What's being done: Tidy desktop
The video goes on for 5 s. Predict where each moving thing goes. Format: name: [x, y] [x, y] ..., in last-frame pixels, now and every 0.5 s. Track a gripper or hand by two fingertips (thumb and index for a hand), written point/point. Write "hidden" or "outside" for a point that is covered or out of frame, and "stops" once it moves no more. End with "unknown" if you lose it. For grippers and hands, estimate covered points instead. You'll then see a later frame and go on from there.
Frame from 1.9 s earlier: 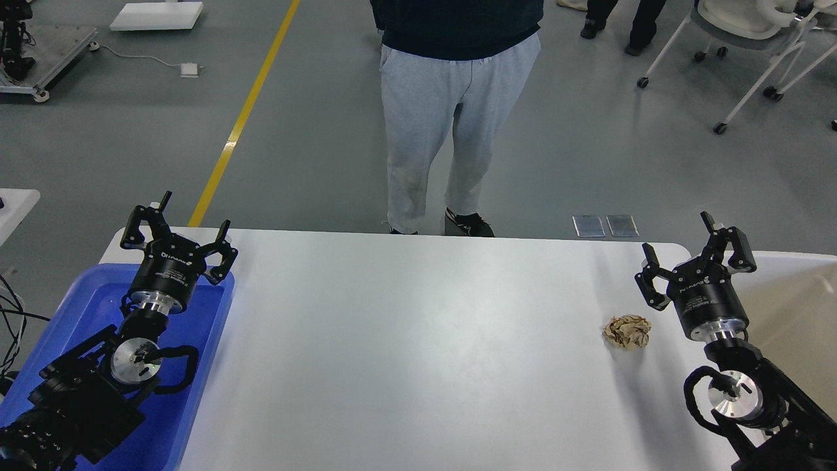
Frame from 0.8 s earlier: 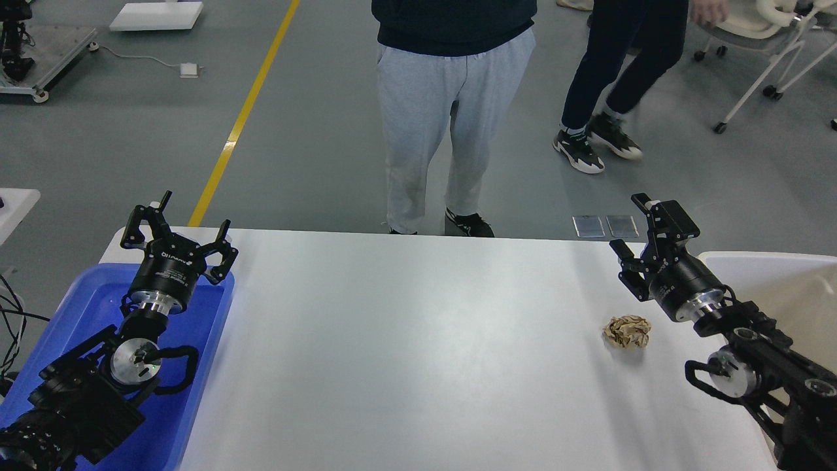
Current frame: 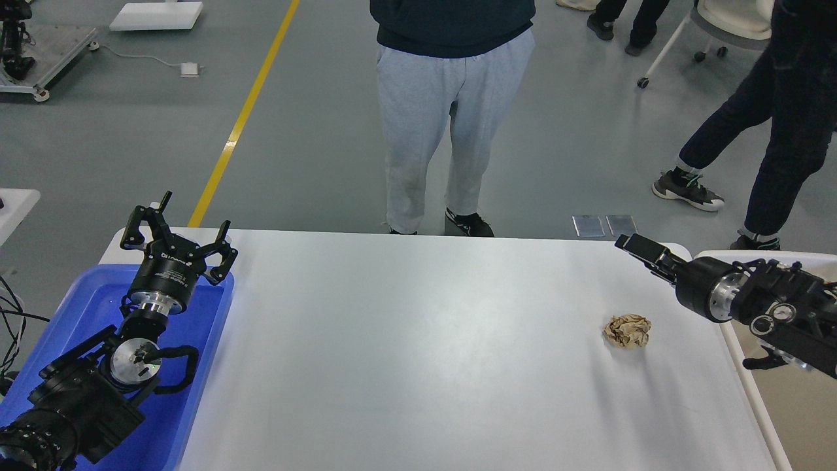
crumpled brown paper ball: [626, 331] [626, 331] [626, 331] [626, 331] [626, 331] [627, 331] [631, 329] [624, 317] [619, 310] [652, 264] [711, 207]
human hand on the left: outside outside outside outside outside outside [330, 62]/[323, 69] [425, 124]/[423, 137] outside outside outside
human hand on the right: outside outside outside outside outside outside outside [551, 93]/[549, 109] [516, 21]/[505, 39] outside outside
robot's right gripper: [621, 227]/[651, 253] [625, 265]/[667, 283] [618, 291]/[662, 305] [610, 303]/[653, 315] [605, 303]/[648, 315] [605, 307]/[648, 317] [609, 310]/[646, 320] [619, 313]/[619, 313] [616, 305]/[616, 305] [644, 262]/[644, 262] [709, 194]/[709, 194]

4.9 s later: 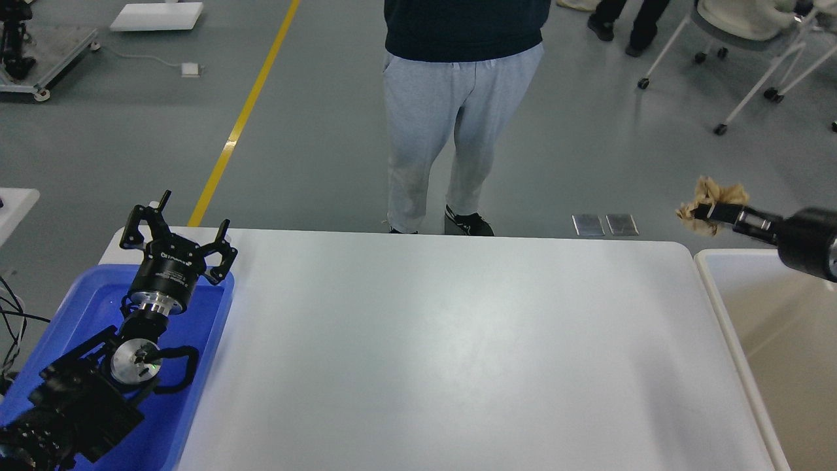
robot's right gripper: [704, 199]/[704, 199] [761, 164]/[761, 164] outside outside outside outside outside outside outside outside outside/[788, 190]

